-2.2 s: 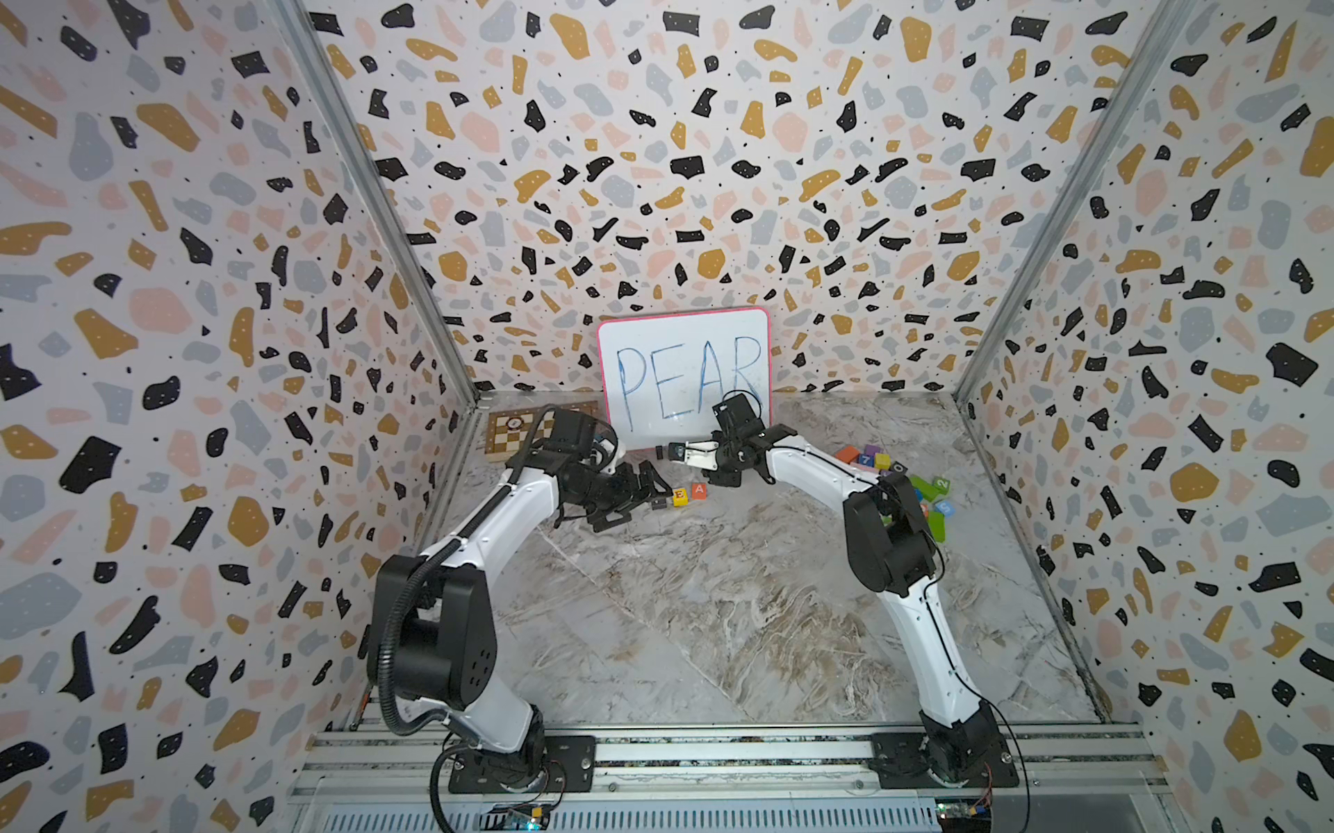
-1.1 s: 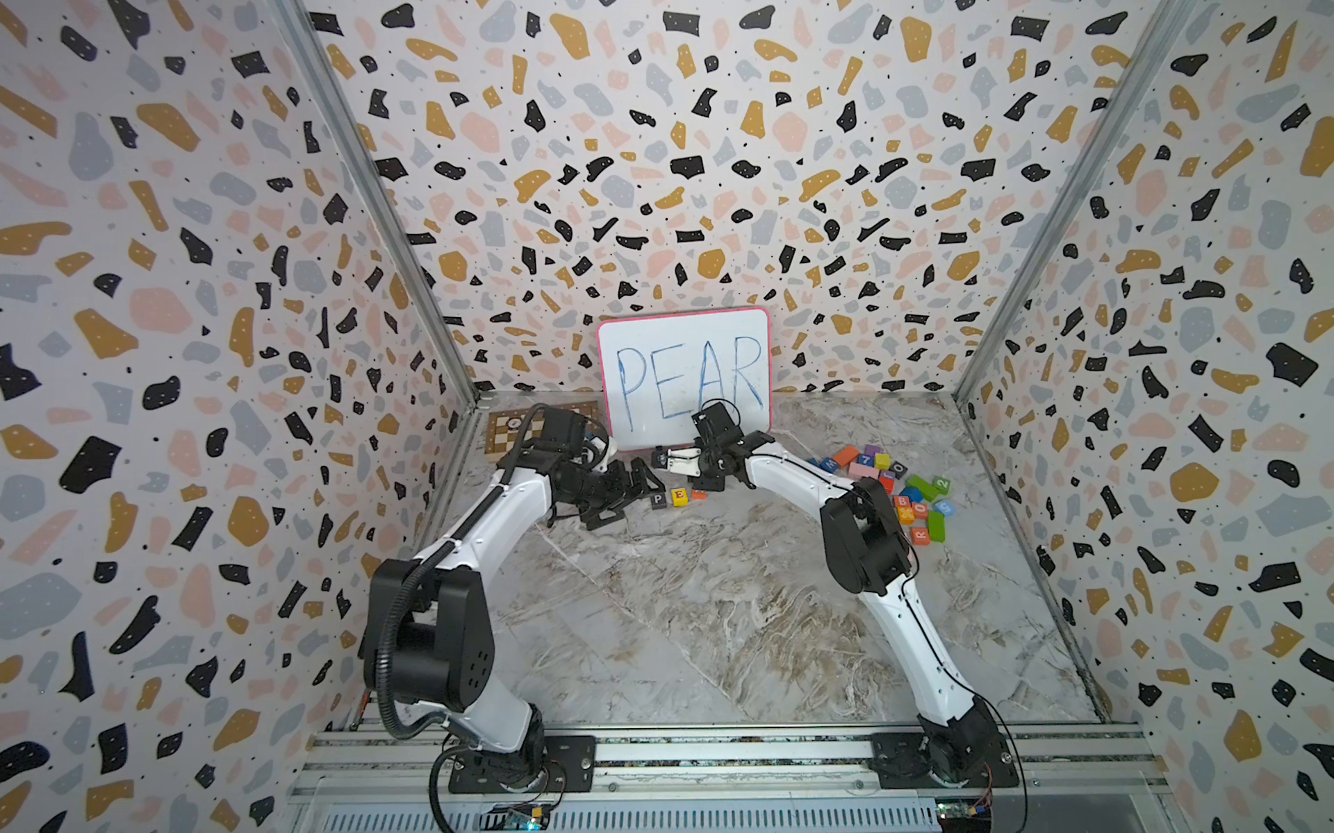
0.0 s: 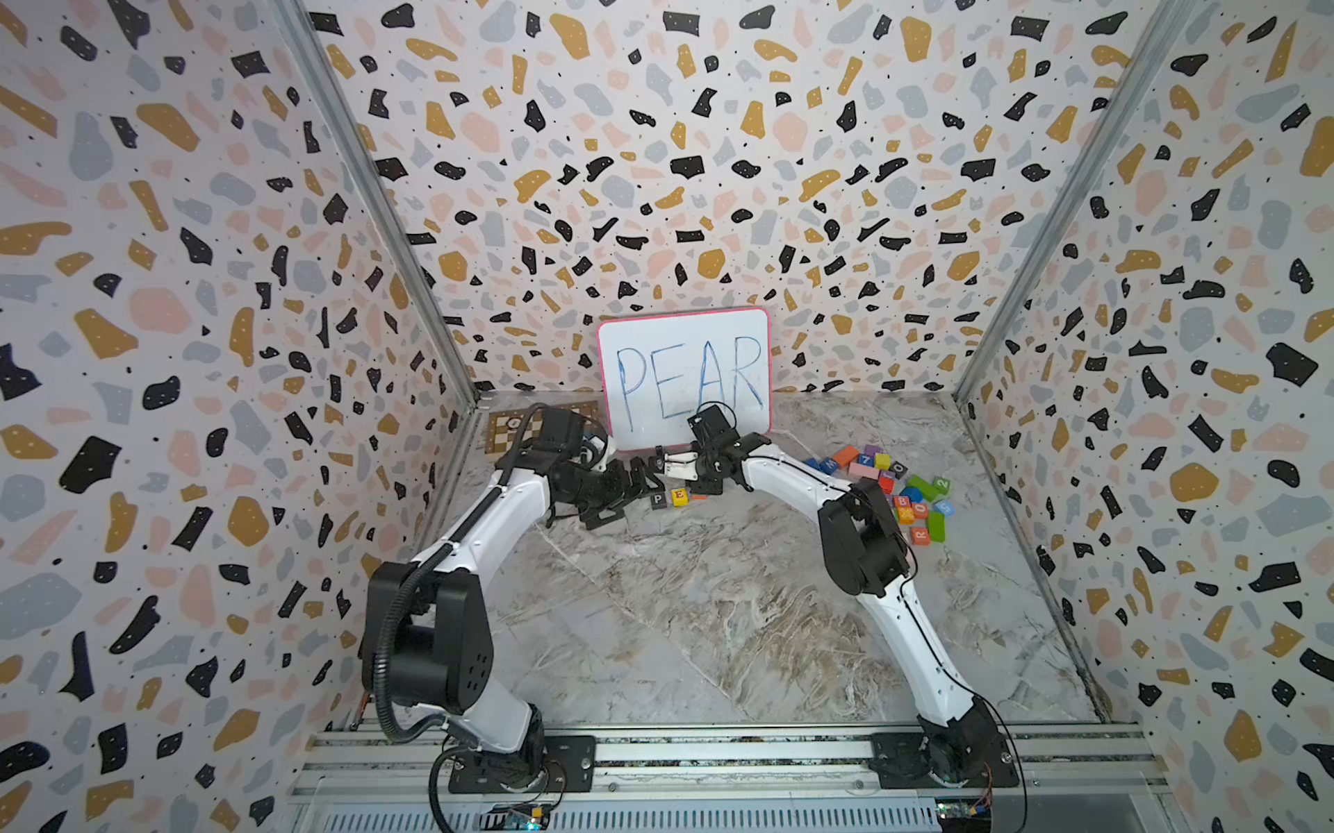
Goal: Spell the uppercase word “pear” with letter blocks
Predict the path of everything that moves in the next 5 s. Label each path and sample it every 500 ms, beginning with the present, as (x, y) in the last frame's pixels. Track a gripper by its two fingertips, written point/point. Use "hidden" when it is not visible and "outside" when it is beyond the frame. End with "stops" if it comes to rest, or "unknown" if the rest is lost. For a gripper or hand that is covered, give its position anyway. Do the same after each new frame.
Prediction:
left gripper: (659, 487)/(636, 460) (659, 487)/(636, 460) (661, 486)/(637, 460) (675, 490)/(650, 464) (712, 515)/(690, 486) (742, 535)/(722, 504) (753, 542)/(733, 509) stops
right gripper: (696, 498)/(698, 485) (696, 498)/(698, 485) (692, 475)/(695, 462) (759, 424)/(757, 410) (852, 444)/(848, 428) (892, 492)/(892, 474) (905, 518)/(905, 501) (915, 541)/(917, 527) stops

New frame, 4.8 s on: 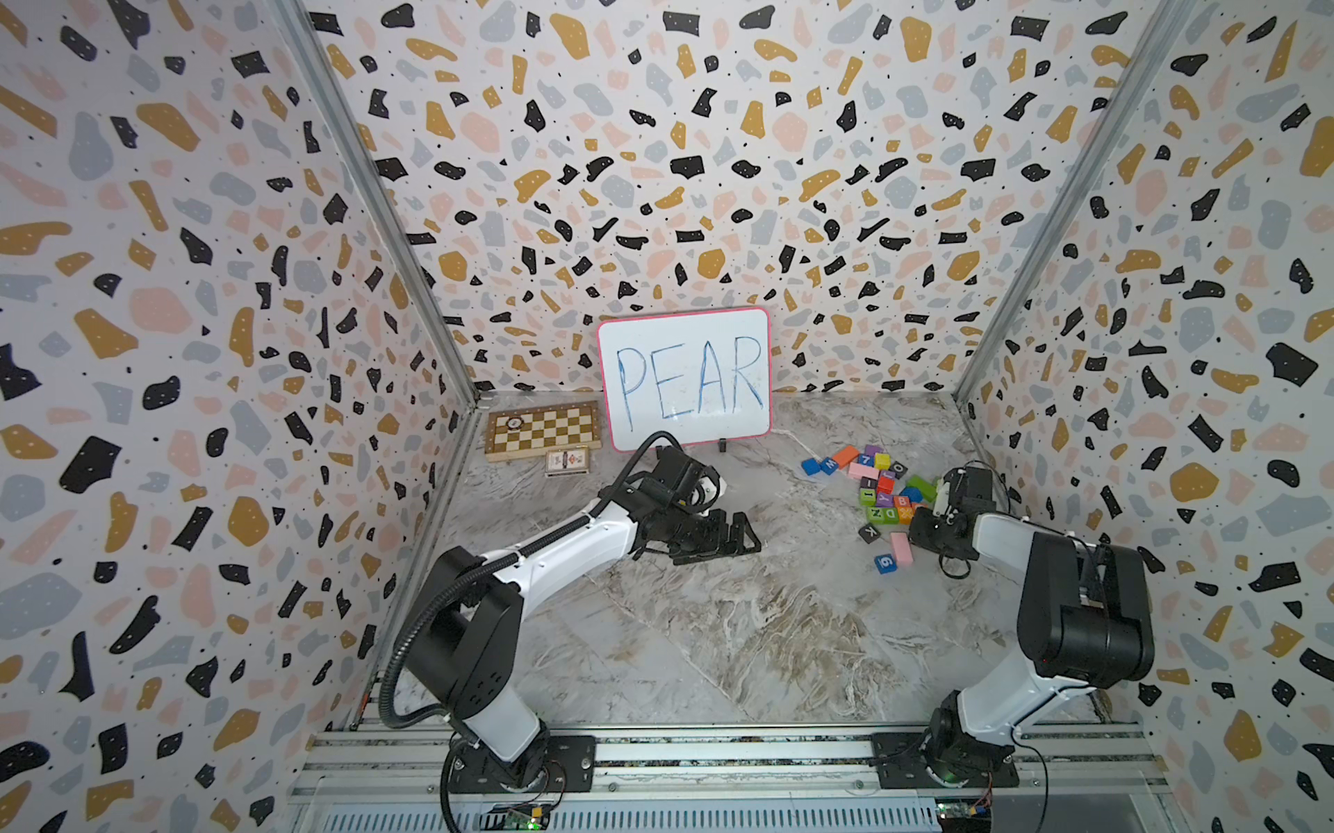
left gripper: (761, 548)/(740, 514) (759, 548)/(740, 514) (756, 548)/(736, 514) (738, 547)/(719, 514) (727, 544)/(707, 512) (727, 543)/(706, 512) (720, 539)/(700, 510) (706, 536)/(687, 507) (701, 550)/(684, 519) stops
right gripper: (911, 544)/(915, 529) (908, 537)/(912, 522) (849, 535)/(851, 521) (774, 550)/(774, 535) (762, 548)/(762, 534) (752, 556)/(750, 541) (751, 547)/(745, 529) (767, 509)/(759, 490) (760, 554)/(745, 538) stops

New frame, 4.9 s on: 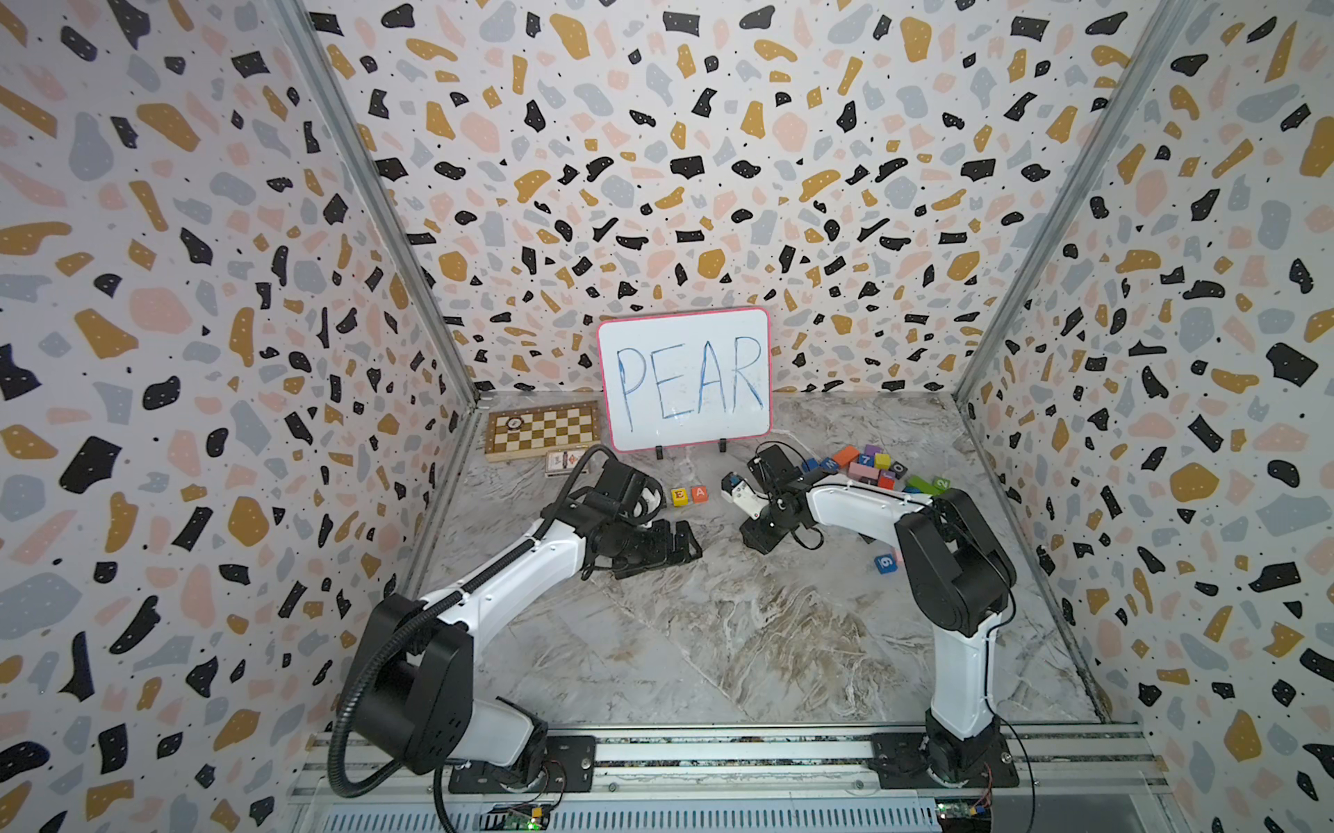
left gripper: (700, 554)/(684, 523) (700, 554)/(684, 523) (700, 554)/(684, 521) (697, 548)/(678, 517) (694, 531)/(673, 501) (689, 512)/(668, 483) (689, 499)/(667, 470) stops
right gripper: (757, 552)/(744, 539) (755, 552)/(743, 539) (753, 550)/(740, 537) (745, 546)/(734, 534) (728, 527)/(722, 514) (720, 511)/(715, 497) (717, 500)/(713, 486) stops

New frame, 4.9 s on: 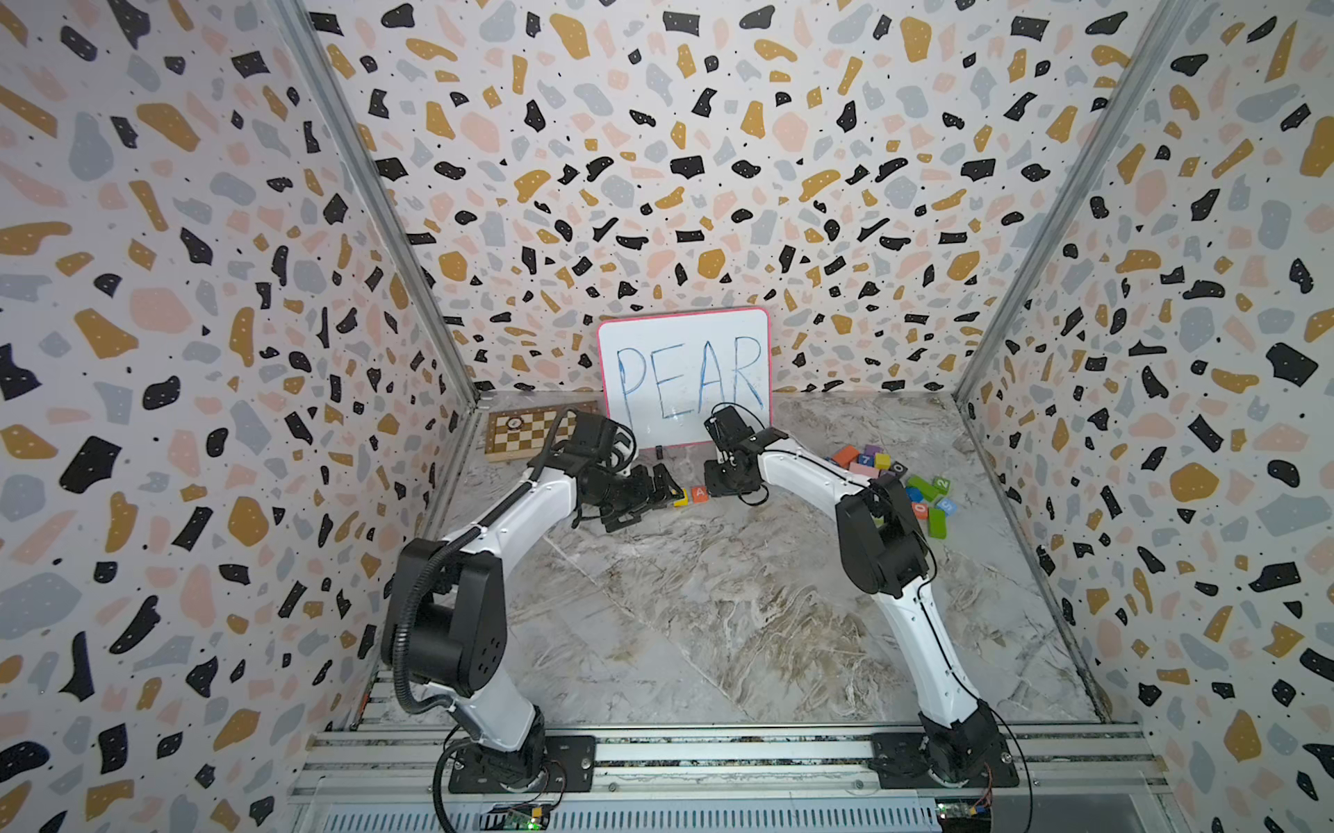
left gripper: (684, 496)/(661, 466) (684, 496)/(661, 466) (684, 496)/(661, 466) (684, 496)/(661, 466) (684, 496)/(661, 466) (684, 496)/(661, 466) (682, 497)/(660, 468) (677, 498)/(654, 470) (667, 500)/(644, 473) (638, 511)/(626, 476) (613, 529)/(609, 492)
right gripper: (715, 498)/(711, 483) (715, 498)/(711, 483) (715, 498)/(711, 483) (715, 498)/(711, 483) (715, 497)/(711, 482) (714, 492)/(710, 477) (718, 492)/(714, 477) (735, 509)/(728, 488) (767, 519)/(756, 484) (843, 519)/(838, 478) (871, 554)/(866, 516)

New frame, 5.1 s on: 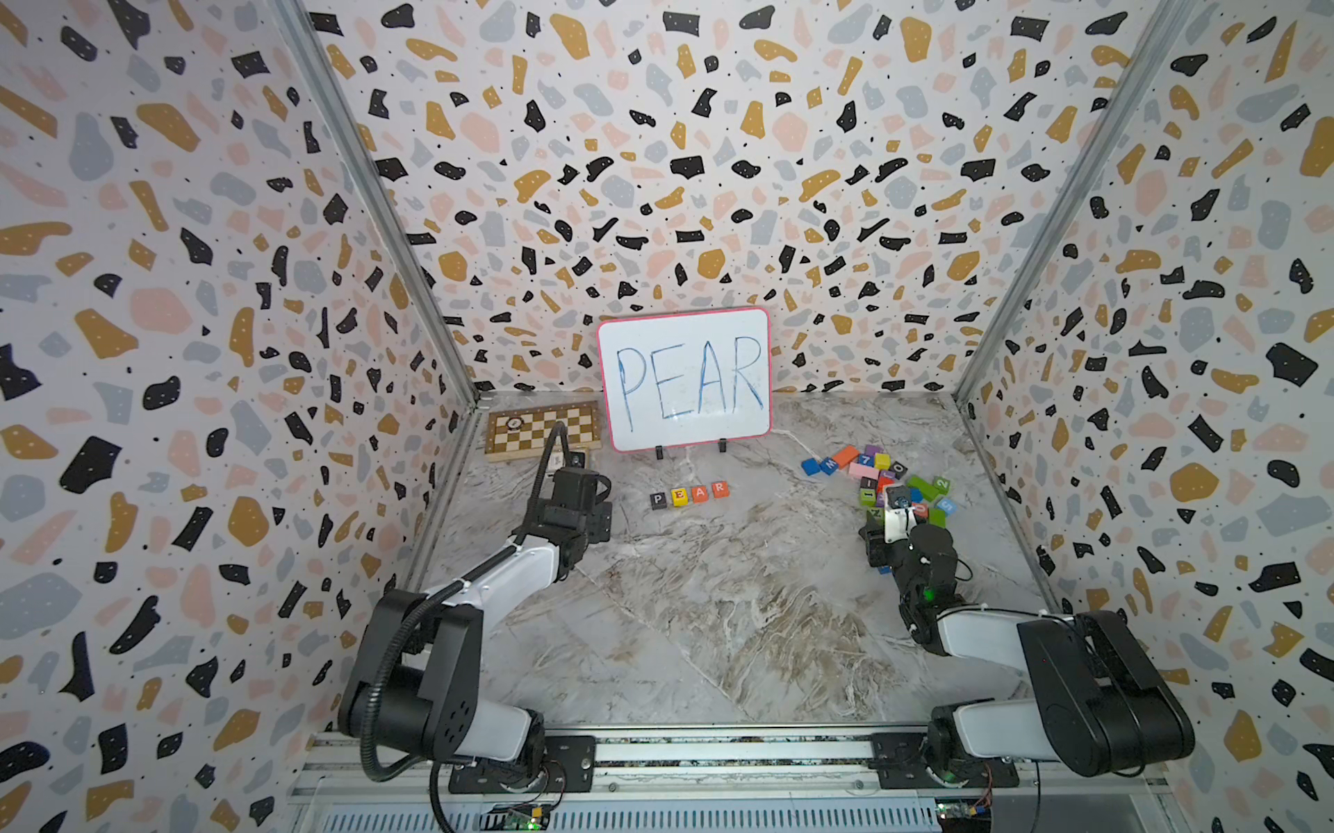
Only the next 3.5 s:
left gripper: (609, 533)/(607, 496) (601, 536)/(601, 500) (595, 545)/(597, 509) (594, 564)/(597, 530) (589, 560)/(590, 527) stops

